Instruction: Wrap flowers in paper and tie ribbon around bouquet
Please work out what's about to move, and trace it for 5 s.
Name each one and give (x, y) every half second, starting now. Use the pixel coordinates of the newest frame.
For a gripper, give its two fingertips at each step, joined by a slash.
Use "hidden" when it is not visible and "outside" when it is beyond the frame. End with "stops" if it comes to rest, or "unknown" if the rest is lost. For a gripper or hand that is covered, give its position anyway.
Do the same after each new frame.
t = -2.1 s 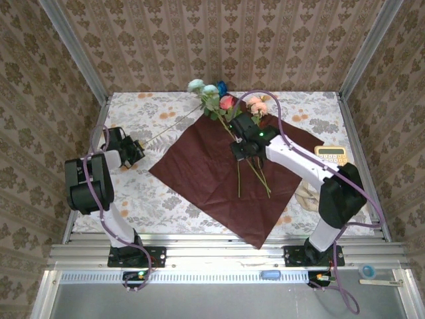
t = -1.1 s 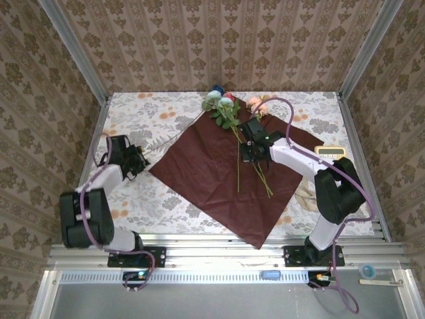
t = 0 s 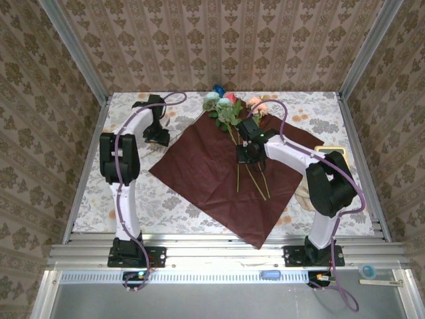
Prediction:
light blue flower: (234, 138) (233, 138) (231, 132) (226, 136) (224, 144) (229, 140) (238, 132) (246, 124) (249, 137) stops
dark blue rose: (189, 124) (188, 123) (185, 123) stops
robot's left gripper: (155, 143)/(164, 145) (162, 147)/(164, 147) (161, 150)/(161, 150) (157, 151)/(158, 151) (159, 151)/(159, 151) (159, 151)/(159, 151) (160, 153)/(160, 153) (155, 150)/(163, 149) (155, 133)/(165, 133) (166, 128)/(176, 128) (176, 125)/(180, 125)
robot's right gripper: (245, 158)/(245, 158) (244, 158)/(244, 158) (241, 142)/(241, 142) (238, 152)/(242, 152) (227, 156)/(237, 154) (225, 154)/(226, 153) (219, 131)/(220, 131) (245, 132)/(246, 132) (245, 142)/(257, 141) (247, 141)/(261, 141) (255, 151)/(270, 151)

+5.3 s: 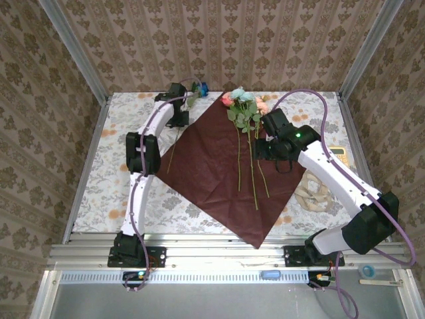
dark blue rose: (183, 122) (163, 126) (195, 126) (211, 142) (211, 149) stops
robot's left gripper: (179, 125)/(179, 125) (153, 134)/(153, 134) (195, 122)/(195, 122) (220, 132)/(220, 132) (201, 154)/(207, 152) (203, 181)/(208, 181) (207, 177)/(209, 177) (210, 171)/(214, 171) (194, 174)/(195, 174) (209, 175)/(209, 175) (203, 176)/(204, 175)
robot's right gripper: (257, 152)/(272, 152) (257, 151)/(272, 151) (270, 147)/(284, 150) (270, 151)/(283, 155) (263, 156)/(276, 158) (258, 164)/(272, 166) (259, 168)/(272, 171) (257, 170)/(272, 172) (231, 210)/(245, 201) (228, 224)/(241, 213) (225, 207)/(239, 201)

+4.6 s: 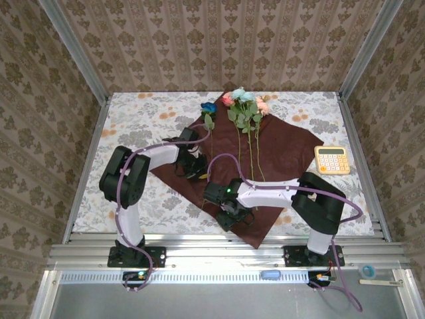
dark blue rose: (211, 149) (213, 149) (215, 150) (215, 149) (219, 144) (230, 133) (241, 121) (243, 128) stops
robot's left gripper: (208, 175)/(209, 175) (204, 177)/(206, 176) (192, 174)/(192, 174) (189, 175)/(189, 175) (186, 174)/(187, 174) (186, 174)/(186, 174) (186, 174)/(186, 174) (184, 173)/(184, 172) (178, 168)/(180, 165) (181, 174)/(181, 173) (182, 173)/(182, 172)
robot's right gripper: (228, 224)/(241, 213) (226, 210)/(239, 203) (211, 160)/(224, 159) (211, 145)/(219, 144) (218, 140)/(219, 140) (225, 128)/(226, 128) (237, 111)/(237, 111) (246, 127)/(252, 127) (235, 133)/(248, 131) (209, 217)/(222, 203) (219, 222)/(227, 212)

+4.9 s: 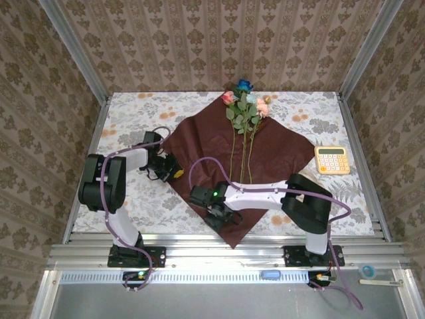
light blue flower: (245, 142) (245, 142) (245, 142) (244, 142) (243, 143) (242, 145) (240, 146) (239, 146) stops
maroon wrapping paper: (233, 167) (232, 167) (231, 167) (230, 166) (228, 167) (227, 167) (227, 168) (226, 166) (224, 163) stops
robot's left gripper: (182, 173)/(182, 172) (178, 170)/(180, 167) (170, 183)/(172, 179) (166, 182)/(168, 179) (176, 202)/(181, 190) (185, 212)/(189, 195) (188, 204)/(189, 201) (185, 199)/(185, 199) (179, 193)/(179, 193) stops
robot's right gripper: (217, 223)/(227, 211) (222, 216)/(223, 215) (209, 220)/(219, 209) (209, 218)/(214, 214) (210, 214)/(211, 213) (203, 210)/(204, 210) (205, 212)/(205, 212) (206, 203)/(216, 197) (235, 196)/(243, 182) (238, 221)/(238, 199) (227, 222)/(227, 212)

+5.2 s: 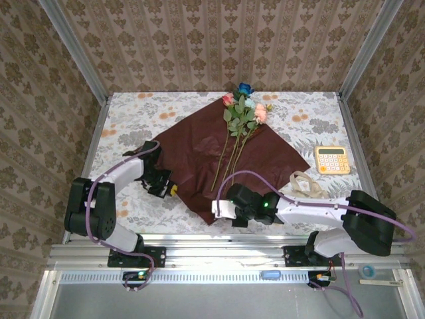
robot's left gripper: (175, 192)/(175, 192) (168, 193)/(168, 193) (156, 194)/(161, 190) (157, 198)/(164, 185) (158, 183)/(158, 182) (148, 187)/(155, 178) (165, 200)/(170, 191) (169, 194)/(174, 185) (168, 196)/(173, 187) (172, 186)/(172, 186) (171, 189)/(171, 188)
robot's right gripper: (226, 213)/(226, 213) (226, 202)/(226, 201) (229, 205)/(229, 204) (226, 203)/(227, 203) (226, 202)/(226, 202) (224, 195)/(225, 195) (224, 186)/(224, 186) (228, 183)/(228, 183) (229, 183)/(229, 183) (229, 183)/(230, 183) (234, 180)/(241, 178)

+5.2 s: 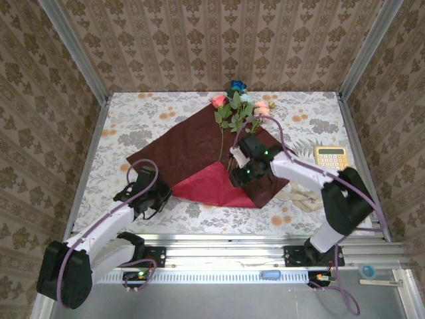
maroon wrapping paper: (216, 158) (216, 158) (216, 158) (216, 158) (216, 159) (216, 160) (217, 161) (217, 163) (226, 163) (236, 164) (237, 165)
robot's left gripper: (170, 192)/(170, 192) (170, 193)/(170, 193) (167, 193)/(171, 186) (179, 196)/(184, 186) (172, 190)/(175, 185) (170, 187)/(170, 187) (171, 190)/(171, 190) (177, 185)/(177, 185) (192, 180)/(192, 180) (197, 180)/(198, 180) (212, 184)/(214, 185)
robot's right gripper: (233, 181)/(242, 177) (198, 213)/(203, 199) (198, 195)/(198, 195) (198, 195)/(198, 194) (199, 199)/(199, 198) (201, 206)/(206, 197) (198, 199)/(204, 197) (198, 199)/(202, 200) (198, 200)/(202, 200) (209, 188)/(214, 190) (243, 158)/(251, 165)

